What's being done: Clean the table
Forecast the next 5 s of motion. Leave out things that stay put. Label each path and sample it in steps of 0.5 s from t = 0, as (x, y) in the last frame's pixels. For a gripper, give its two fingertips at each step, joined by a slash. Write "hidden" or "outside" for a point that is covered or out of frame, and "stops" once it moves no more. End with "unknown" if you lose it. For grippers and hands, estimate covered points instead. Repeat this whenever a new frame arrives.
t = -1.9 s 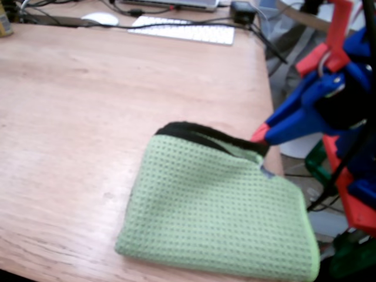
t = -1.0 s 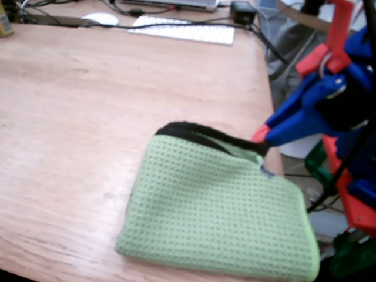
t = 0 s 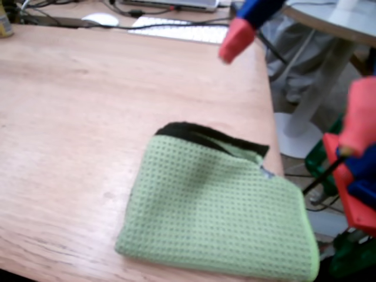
green cloth: (217, 207) (217, 207) (217, 207) (222, 163) (229, 108) (236, 53) (147, 66) (91, 107) (82, 192) (147, 111) (167, 53)
blue gripper with red tips: (345, 153)/(224, 61) (283, 175)/(216, 97) (222, 197)/(207, 134) (218, 159)/(217, 115) (230, 106)/(231, 82) (241, 53)/(244, 50) (144, 22)/(150, 19) (86, 55)/(93, 49) (87, 185)/(93, 170) (152, 109)/(156, 101) (190, 63)/(194, 60)

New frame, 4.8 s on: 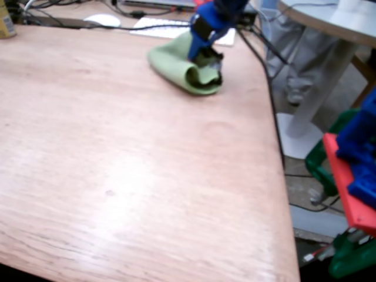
green cloth: (186, 63) (140, 38) (94, 14) (55, 103) (54, 151) (110, 93) (164, 45) (214, 40) (214, 85) (201, 144) (195, 192)
blue gripper with red tips: (190, 63)/(194, 60) outside outside outside (44, 140)/(52, 131) (107, 89)/(113, 83) (167, 47)/(170, 44) (214, 43)/(216, 41) (212, 84)/(213, 76) (197, 135)/(196, 120) (190, 179)/(187, 157)

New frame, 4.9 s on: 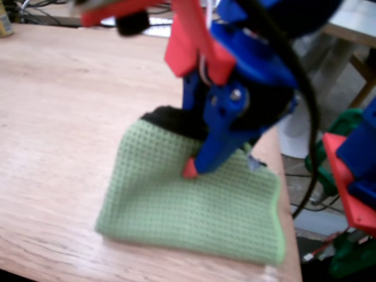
green cloth: (192, 190) (209, 200) (227, 210) (235, 215) (230, 213) stops
blue gripper with red tips: (186, 176)/(183, 156) (208, 192)/(200, 158) (230, 208)/(216, 160) (237, 211)/(220, 156) (221, 192)/(206, 143) (230, 146)/(220, 108) (245, 92)/(240, 67) (257, 57)/(256, 44) (257, 98)/(255, 90) (257, 139)/(254, 136) (257, 139)/(254, 136)

